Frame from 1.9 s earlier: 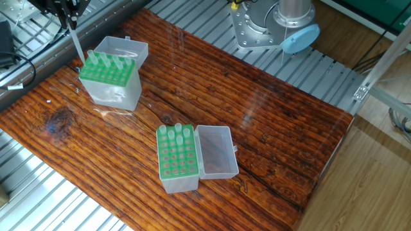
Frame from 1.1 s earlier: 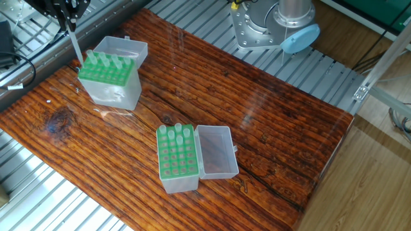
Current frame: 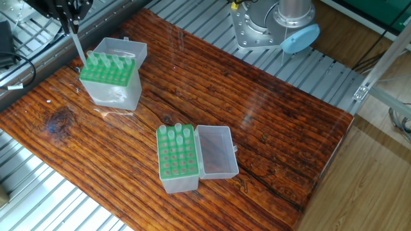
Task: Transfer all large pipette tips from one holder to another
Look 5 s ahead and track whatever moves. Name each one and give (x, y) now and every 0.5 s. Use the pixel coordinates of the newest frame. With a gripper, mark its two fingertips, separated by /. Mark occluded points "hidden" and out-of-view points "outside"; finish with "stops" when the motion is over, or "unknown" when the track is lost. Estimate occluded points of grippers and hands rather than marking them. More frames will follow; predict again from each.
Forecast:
large translucent pipette tip: (78, 48) (91, 77) stops
gripper: (79, 32)/(69, 32) (83, 32)/(66, 32) (84, 33)/(67, 32) (106, 51)/(92, 49) (136, 70)/(123, 67) (140, 79)/(133, 77) (137, 76)/(126, 75) (153, 89)/(142, 89) (179, 115)/(168, 114) (188, 139)/(177, 138) (186, 142)/(175, 142)

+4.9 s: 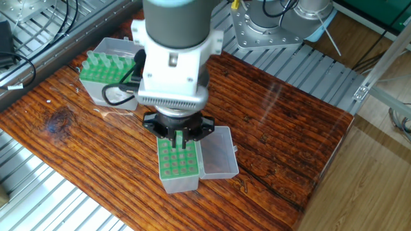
gripper: (187, 143)/(176, 142) (188, 141)/(172, 141) (188, 142)/(173, 142) (184, 134)/(169, 134) (184, 139)/(168, 138) (189, 144)/(174, 143) (188, 144)/(173, 144) (189, 144)/(175, 144) (190, 142)/(176, 142) (187, 141)/(174, 141) (185, 141)/(175, 142)

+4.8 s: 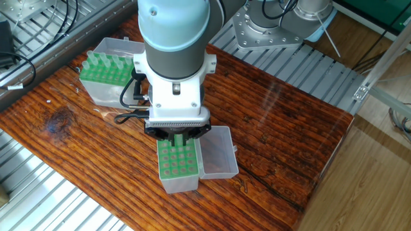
large translucent pipette tip: (180, 150) (181, 148) (181, 145) (182, 142) (179, 137) (177, 132) (175, 124) (173, 121) (173, 123) (173, 124) (166, 127)
clear tip box with green rack and hinged lid: (195, 157) (193, 157) (192, 157) (191, 157) (190, 156) (189, 156) (187, 155) (186, 155) stops
gripper: (186, 141)/(174, 142) (183, 141)/(176, 141) (185, 139)/(179, 139) (186, 133)/(180, 133) (183, 127)/(177, 127) (183, 118)/(176, 119) (178, 110)/(171, 110) (172, 102)/(165, 102) (172, 95)/(165, 95) (179, 99)/(171, 99) (174, 108)/(166, 107)

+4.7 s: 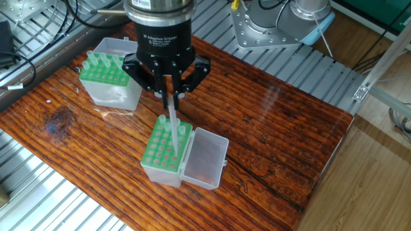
large translucent pipette tip: (173, 124) (161, 129) (148, 133) (138, 136) (113, 124) (95, 113) (80, 87) (73, 62) (77, 49) (82, 47) (86, 46)
gripper: (179, 102)/(171, 102) (172, 110)/(165, 109) (170, 113)/(163, 112) (129, 108)/(123, 108) (103, 95)/(95, 94) (94, 87)/(88, 86) (70, 59)/(63, 59) (69, 37)/(63, 37) (73, 30)/(67, 30) (79, 30)/(73, 30) (82, 31)/(77, 31)

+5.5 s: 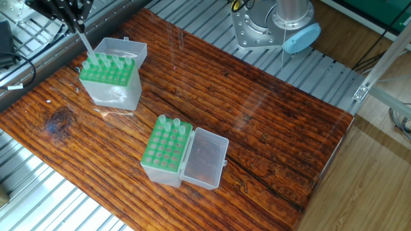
large translucent pipette tip: (87, 46) (89, 49) (94, 59) (99, 69) (101, 73) (101, 73) (101, 73) hidden hidden hidden hidden
gripper: (83, 31)/(78, 31) (84, 32)/(79, 32) (85, 35)/(77, 35) (88, 36)/(74, 36) (87, 37)/(73, 38) (90, 42)/(76, 42) (95, 56)/(83, 56) (98, 74)/(87, 72) (110, 93)/(99, 91) (107, 99)/(96, 96) (106, 101)/(95, 101)

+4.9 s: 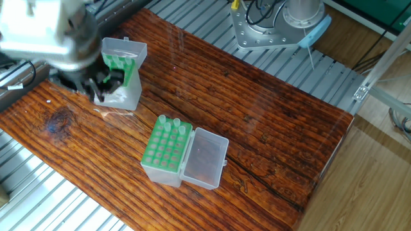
gripper: (105, 97)/(94, 97) (121, 115)/(111, 114) (144, 128)/(135, 126) (164, 129)/(155, 127) (180, 131)/(167, 128) (187, 132)/(173, 131) (189, 130)/(174, 130) (189, 132)/(175, 132) (192, 130)/(178, 131) stops

